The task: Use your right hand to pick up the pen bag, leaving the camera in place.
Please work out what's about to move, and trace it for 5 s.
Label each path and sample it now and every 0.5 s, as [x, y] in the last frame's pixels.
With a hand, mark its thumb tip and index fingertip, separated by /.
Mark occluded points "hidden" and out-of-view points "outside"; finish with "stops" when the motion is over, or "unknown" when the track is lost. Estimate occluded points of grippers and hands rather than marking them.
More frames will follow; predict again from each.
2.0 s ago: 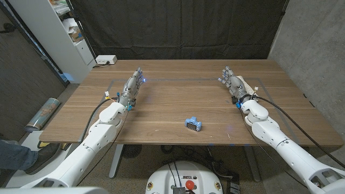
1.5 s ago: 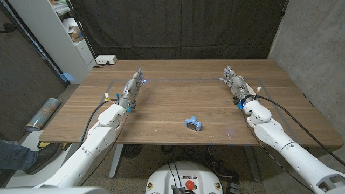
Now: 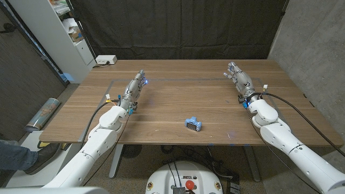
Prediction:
right robot hand: [224, 74]/[231, 63] [225, 73]/[232, 61] [227, 72]/[232, 61] [228, 70]/[232, 60] [230, 69]/[233, 59] [230, 64]/[233, 58] [231, 61]/[234, 58] [231, 61]/[234, 57] [230, 62]/[235, 57] stops

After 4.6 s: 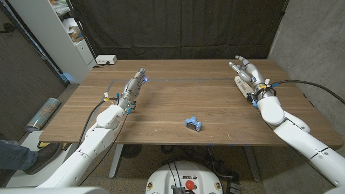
right robot hand: [229, 63]/[236, 57] [229, 64]/[236, 56] [228, 65]/[236, 56] [228, 66]/[236, 57] [228, 67]/[237, 57] [228, 68]/[237, 58] [227, 70]/[236, 59] [228, 70]/[237, 59] [228, 71]/[238, 60] stops

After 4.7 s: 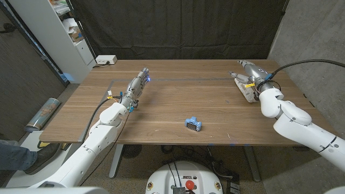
right robot hand: [229, 72]/[237, 61] [229, 73]/[238, 63] [230, 75]/[239, 64] [231, 76]/[240, 66] [232, 78]/[241, 68] [233, 79]/[243, 69] [234, 80]/[244, 70] [235, 82]/[245, 71] [235, 83]/[245, 72] [236, 83]/[246, 74] [236, 84]/[247, 75]

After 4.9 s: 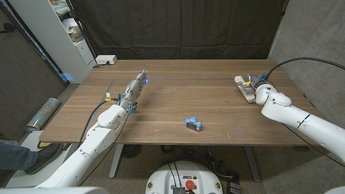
right robot hand: [236, 84]/[246, 75] [237, 85]/[247, 77] [237, 86]/[249, 78] [236, 86]/[248, 78] [235, 87]/[247, 79] [234, 87]/[246, 79] [234, 88]/[245, 80] stops

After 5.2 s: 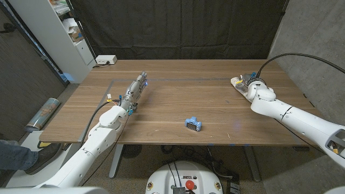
cream pen bag: [244, 89] [244, 89] [244, 88] [244, 88] [244, 88] [244, 87] [244, 85] [244, 83] [245, 81] [245, 78] [245, 76]
right robot hand: [237, 88]/[244, 82] [238, 88]/[244, 82] [238, 88]/[244, 82] [238, 88]/[244, 82] [239, 88]/[244, 81] [239, 86]/[244, 80] [239, 84]/[244, 78] [238, 82]/[245, 76] [238, 79]/[245, 74] [238, 77]/[245, 71] [238, 75]/[244, 69]

